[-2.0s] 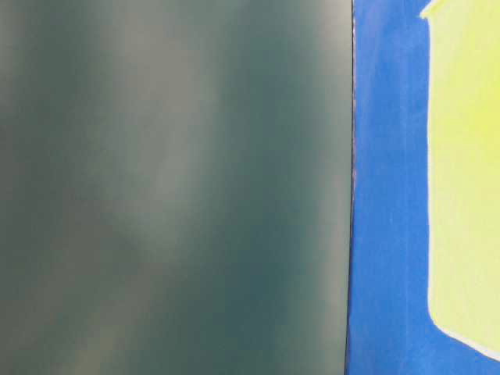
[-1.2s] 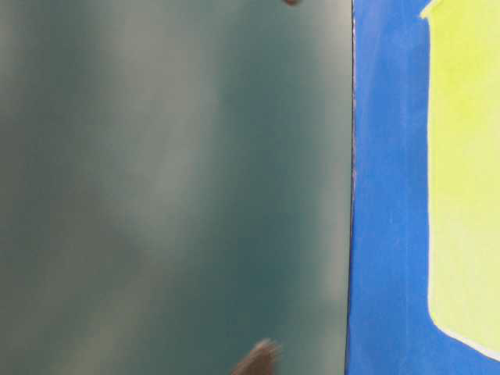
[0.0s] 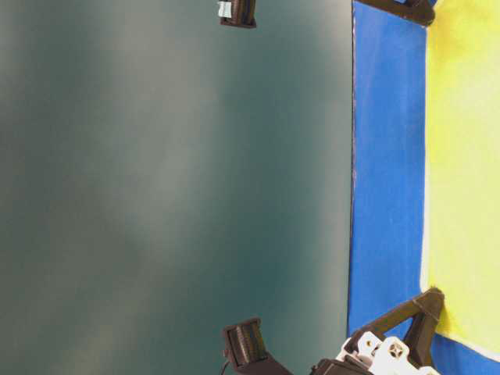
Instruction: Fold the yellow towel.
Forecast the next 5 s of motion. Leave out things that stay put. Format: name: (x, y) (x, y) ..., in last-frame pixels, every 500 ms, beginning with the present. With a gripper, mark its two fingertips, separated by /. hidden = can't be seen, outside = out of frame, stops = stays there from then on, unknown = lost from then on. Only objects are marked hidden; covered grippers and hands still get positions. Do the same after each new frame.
yellow towel: (466, 173) (454, 171) (443, 169) hidden hidden hidden hidden hidden hidden hidden (491, 188)
left gripper: (434, 288)/(441, 294) (415, 288)/(424, 294) (397, 288)/(407, 295) outside outside outside (479, 354)/(491, 365) (452, 323)/(481, 350) (498, 339)/(498, 361) (498, 347)/(498, 359) (489, 356)/(496, 361)
right gripper: (427, 24)/(433, 18) (400, 14)/(405, 10) (373, 4)/(378, 3) outside outside outside outside outside outside outside outside

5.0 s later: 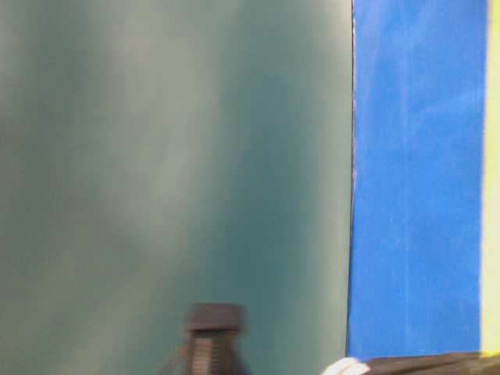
yellow towel: (492, 187) (416, 189) (394, 179) (379, 129) (385, 86) (397, 49) (410, 11) (428, 60) (439, 97) (440, 111) (442, 118)
left gripper: (492, 356)/(498, 361) (344, 360)/(353, 365) (320, 320)/(330, 328) (342, 165)/(355, 175) outside outside outside outside (498, 139)/(498, 156) (498, 160)/(498, 197) (459, 183)/(482, 230)
right gripper: outside outside (280, 1)/(285, 0) (257, 73)/(262, 68) outside outside outside outside (336, 157)/(343, 151) (337, 160)/(343, 155) (333, 134)/(339, 129)

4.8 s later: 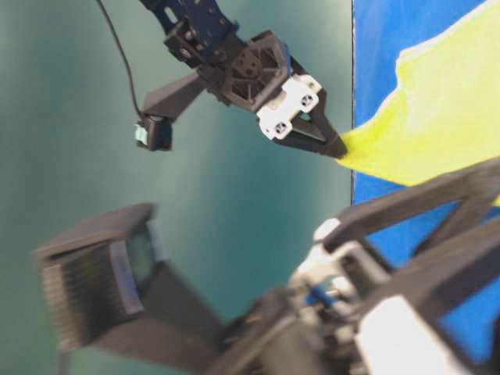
yellow towel: (441, 116) (442, 121) (447, 123) (447, 123) (447, 123) (447, 123) (447, 123) (447, 122) (444, 121) (438, 120) (431, 117)
left gripper: (497, 168)/(498, 230) (400, 207)/(456, 230) (352, 250)/(385, 272) (274, 264)/(282, 278) (206, 282)/(192, 292) (218, 255)/(209, 250) (247, 226)/(242, 212) (337, 194)/(339, 191) (385, 176)/(391, 181) (369, 181)/(374, 185) (356, 186)/(361, 190)
right gripper: (340, 157)/(346, 152) (323, 99)/(328, 94) (307, 15)/(314, 10) outside outside outside (255, 22)/(262, 18) (350, 57)/(357, 52) (400, 77)/(406, 72) (381, 76)/(387, 70) (366, 66)/(372, 60)

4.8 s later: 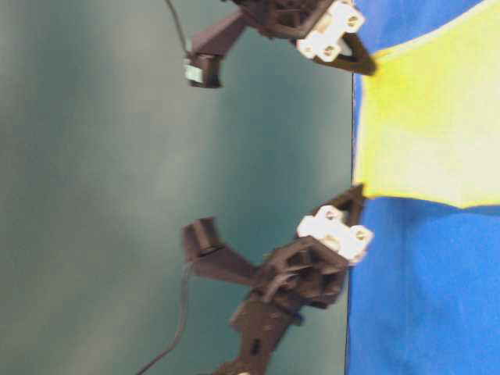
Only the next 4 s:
yellow towel: (434, 119) (427, 115) (428, 108) (465, 96) (469, 101) stops
left gripper: (360, 184)/(364, 188) (350, 189)/(356, 193) (360, 193)/(369, 199) (465, 198)/(473, 212) (488, 202)/(492, 231) outside outside outside outside
right gripper: (370, 75)/(375, 69) (362, 53)/(368, 47) (355, 34)/(361, 27) outside outside outside outside outside outside

